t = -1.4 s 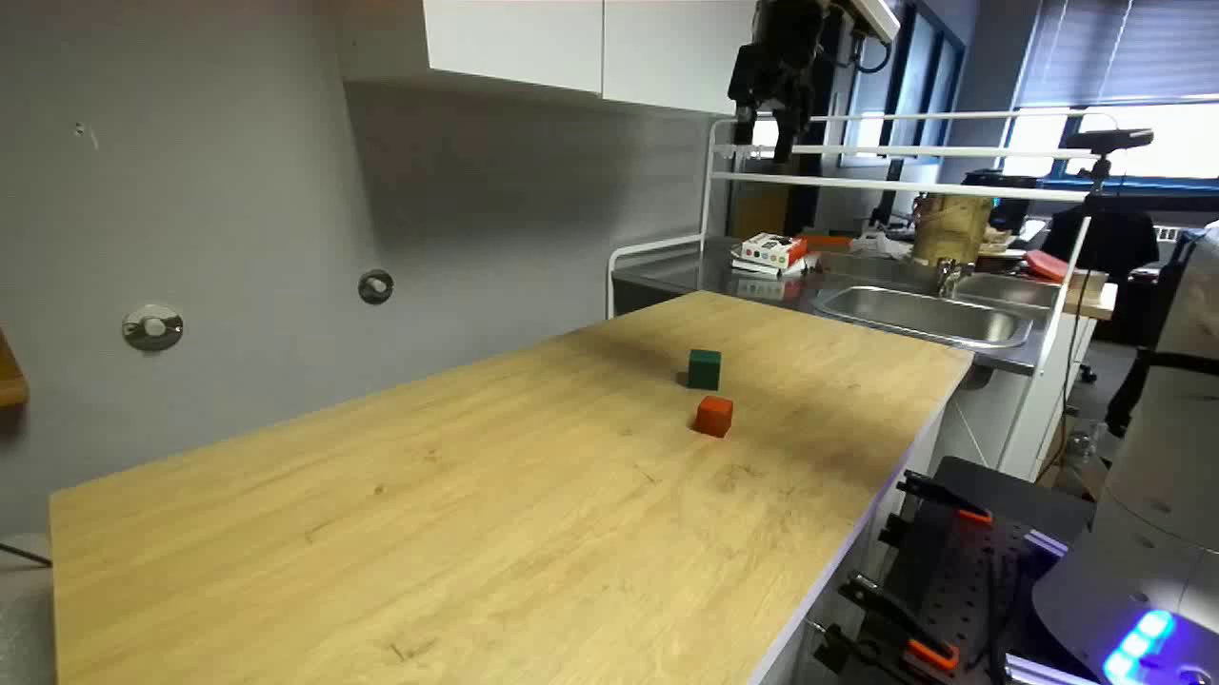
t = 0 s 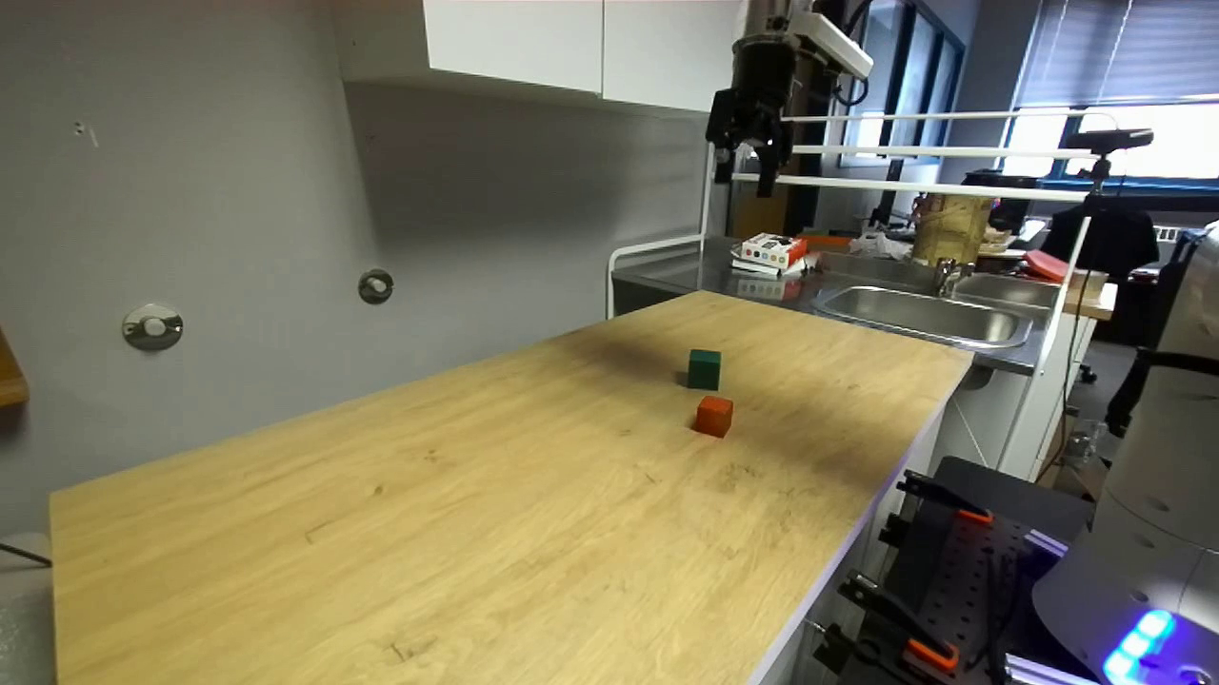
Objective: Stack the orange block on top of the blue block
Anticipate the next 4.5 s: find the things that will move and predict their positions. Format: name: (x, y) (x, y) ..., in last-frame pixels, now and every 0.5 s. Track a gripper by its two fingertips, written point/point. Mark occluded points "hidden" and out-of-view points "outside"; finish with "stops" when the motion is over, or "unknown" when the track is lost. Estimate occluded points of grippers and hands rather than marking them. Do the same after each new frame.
orange block: (712, 417) (712, 417) (712, 417) (712, 417) (714, 419) (712, 415) (708, 402) (688, 337) (692, 319) (701, 327)
gripper: (766, 196)/(728, 183) (746, 271)/(697, 268) (740, 326)/(686, 324) (738, 371)/(681, 374) (759, 407)/(702, 416) (741, 426)/(710, 432) (724, 410)/(696, 414) (701, 347)/(675, 346) (704, 327)/(680, 325) (716, 339)/(691, 337)

